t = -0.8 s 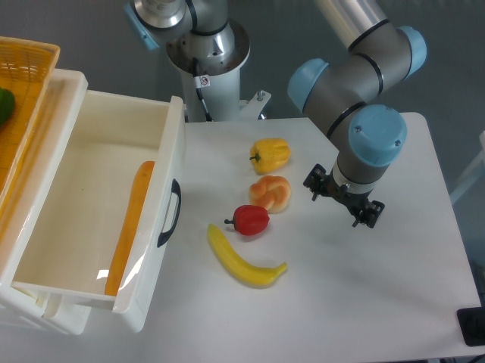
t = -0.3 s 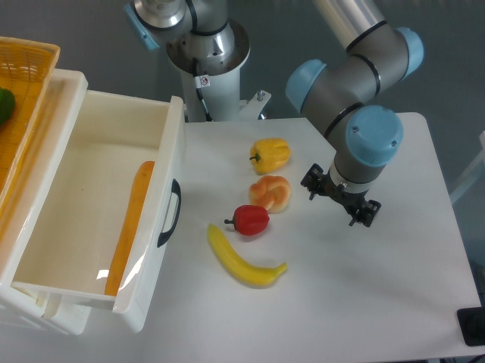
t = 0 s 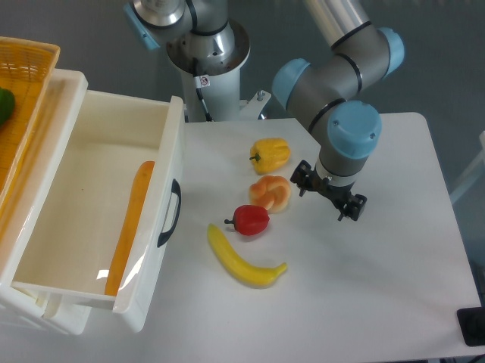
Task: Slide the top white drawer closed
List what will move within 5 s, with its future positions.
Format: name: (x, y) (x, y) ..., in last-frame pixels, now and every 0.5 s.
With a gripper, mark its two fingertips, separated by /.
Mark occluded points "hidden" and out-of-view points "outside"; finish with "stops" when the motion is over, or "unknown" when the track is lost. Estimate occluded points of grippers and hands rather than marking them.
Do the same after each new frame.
white drawer with black handle: (102, 206) (102, 206) (102, 206) (102, 206) (102, 206) (102, 206) (102, 206) (96, 205) (87, 203) (69, 201) (52, 198)
long orange baguette: (130, 228) (130, 228) (130, 228) (130, 228) (130, 228) (130, 228) (130, 228) (124, 227) (112, 225) hidden hidden
gripper: (340, 216)/(304, 194) (305, 209)/(267, 189) (262, 219)/(243, 212) (228, 216)/(220, 213) (210, 216)/(206, 214) (201, 219)/(196, 217) (188, 220)/(183, 218) (178, 219)/(173, 217) (165, 217)/(161, 215) (143, 215)/(139, 212) (121, 209)/(116, 206)

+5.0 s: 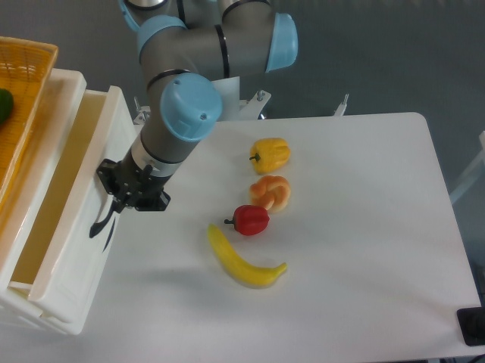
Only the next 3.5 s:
white drawer with black handle: (52, 198) (46, 197) (41, 196) (36, 195) stops
gripper: (121, 209)/(116, 206) (103, 208)/(98, 205) (97, 211)/(92, 208) (99, 213)/(93, 210) (175, 229)/(144, 215) (277, 232)/(230, 222) (344, 229)/(300, 219) (390, 209)/(350, 188)

